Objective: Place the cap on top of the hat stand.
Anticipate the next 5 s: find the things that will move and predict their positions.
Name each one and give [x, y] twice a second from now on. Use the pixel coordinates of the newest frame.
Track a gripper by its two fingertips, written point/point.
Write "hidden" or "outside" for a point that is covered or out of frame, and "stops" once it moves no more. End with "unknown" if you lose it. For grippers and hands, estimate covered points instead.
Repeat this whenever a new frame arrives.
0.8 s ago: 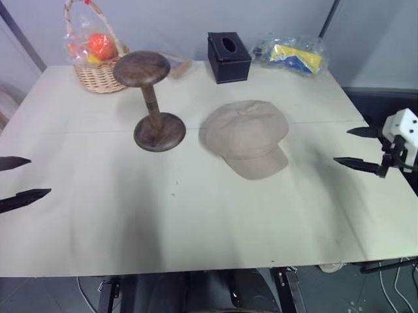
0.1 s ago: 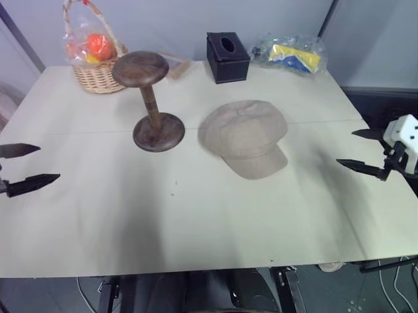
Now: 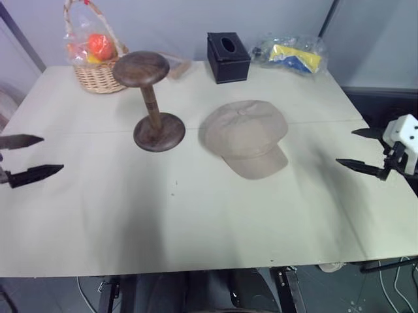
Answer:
beige cap: [246, 137] [246, 137] [244, 137] [240, 135] [237, 133] [237, 98] [174, 31] [138, 52] [132, 91] [133, 94] [136, 93]
left gripper: [44, 139]/[64, 166] [102, 124]/[106, 156] [129, 112]/[129, 144] [134, 108]/[134, 140] [136, 106]/[137, 140] [102, 94]/[113, 124] outside outside outside outside [104, 131]/[112, 168]
right gripper: [351, 132]/[335, 160] [312, 144]/[299, 172] [276, 145]/[268, 173] [261, 141]/[255, 168] [252, 148]/[252, 155] [258, 109]/[256, 115] [203, 34]/[202, 38] [169, 62]/[168, 67] [158, 106]/[159, 112] [158, 91]/[156, 125] [213, 112]/[208, 148]

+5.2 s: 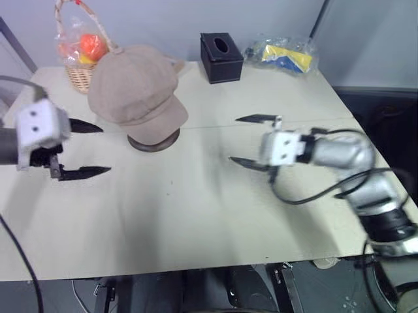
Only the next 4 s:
beige cap: [137, 93] [140, 92] [153, 90] [152, 89] [153, 88] [152, 93] stops
left gripper: [104, 131]/[112, 168] [131, 132]/[142, 163] [150, 115]/[166, 142] [173, 109]/[184, 131] [173, 117]/[174, 123] [157, 130]/[156, 136] [145, 128]/[143, 135] [121, 142]/[125, 157] [90, 159]/[102, 185]
right gripper: [235, 120]/[229, 158] [279, 83]/[272, 131] [290, 85]/[287, 133] [294, 78]/[293, 129] [297, 74]/[294, 126] [299, 68]/[292, 120] [301, 63]/[292, 113] [299, 65]/[290, 113] [299, 66]/[290, 111]

